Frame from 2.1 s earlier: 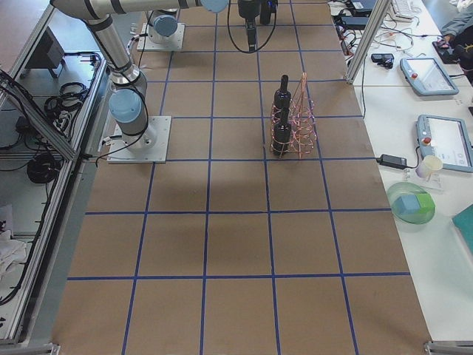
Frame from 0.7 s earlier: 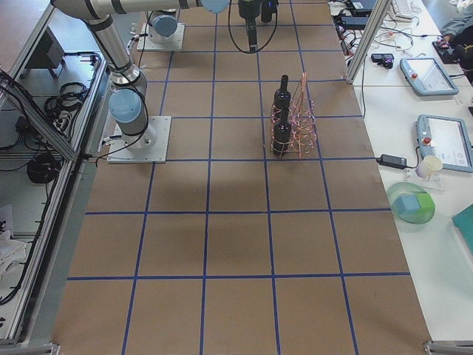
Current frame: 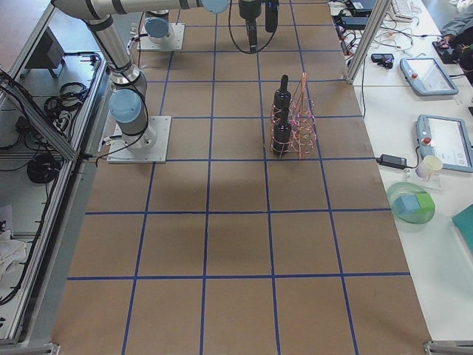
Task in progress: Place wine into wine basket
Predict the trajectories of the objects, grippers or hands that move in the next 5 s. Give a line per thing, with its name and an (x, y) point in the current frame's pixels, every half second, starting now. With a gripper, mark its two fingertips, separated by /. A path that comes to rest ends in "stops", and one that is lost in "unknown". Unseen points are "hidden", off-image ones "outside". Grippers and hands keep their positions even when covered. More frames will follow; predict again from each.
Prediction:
dark wine bottle: (271, 13) (259, 31) (248, 43) (237, 50) (231, 54) (229, 56) (228, 57) (227, 58) stops
robot's left gripper: outside (259, 13)/(260, 15) (242, 28)/(242, 32) (233, 33)/(233, 37) (229, 36)/(229, 40) (227, 38)/(227, 41) (226, 39)/(226, 42) (225, 40)/(225, 43) (225, 41)/(225, 44) (225, 39)/(225, 45) (228, 31)/(228, 40)

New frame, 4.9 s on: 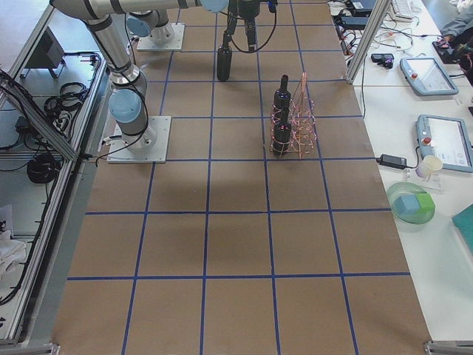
robot's left gripper: (228, 32)/(227, 41) (243, 13)/(244, 21) outside outside outside stops
robot's right gripper: (250, 37)/(252, 51) (249, 35)/(249, 50) (240, 26)/(238, 39) (229, 21)/(227, 33) (226, 29)/(224, 40) (225, 34)/(223, 43) (224, 39)/(223, 42) (227, 36)/(227, 37) (233, 32)/(233, 33) (228, 29)/(226, 36) (225, 33)/(224, 40)

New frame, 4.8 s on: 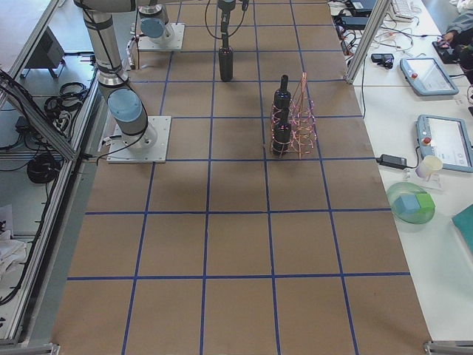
dark wine bottle: (225, 60) (225, 60) (225, 60) (227, 59) (229, 58) (235, 68) (243, 80) (260, 86) (277, 93) (282, 96) (283, 99)
robot's right gripper: (225, 32)/(224, 39) (225, 36)/(224, 42) (225, 39)/(224, 45) (225, 40)/(225, 44) (227, 38)/(227, 42) (233, 38)/(233, 43) (243, 58)/(243, 63) (261, 66)/(261, 72) (279, 67)/(280, 73) (289, 73)/(290, 79) (288, 76)/(290, 82)

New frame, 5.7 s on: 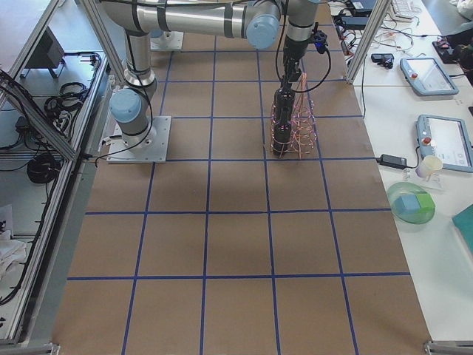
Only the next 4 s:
dark wine bottle: (285, 103) (284, 107) (283, 112) (282, 114) stops
robot's right gripper: (287, 80)/(289, 86) (287, 87)/(289, 92) (286, 93)/(288, 99) (282, 73)/(288, 88) (264, 49)/(268, 64) (258, 31)/(259, 45) (263, 37)/(263, 53) stops

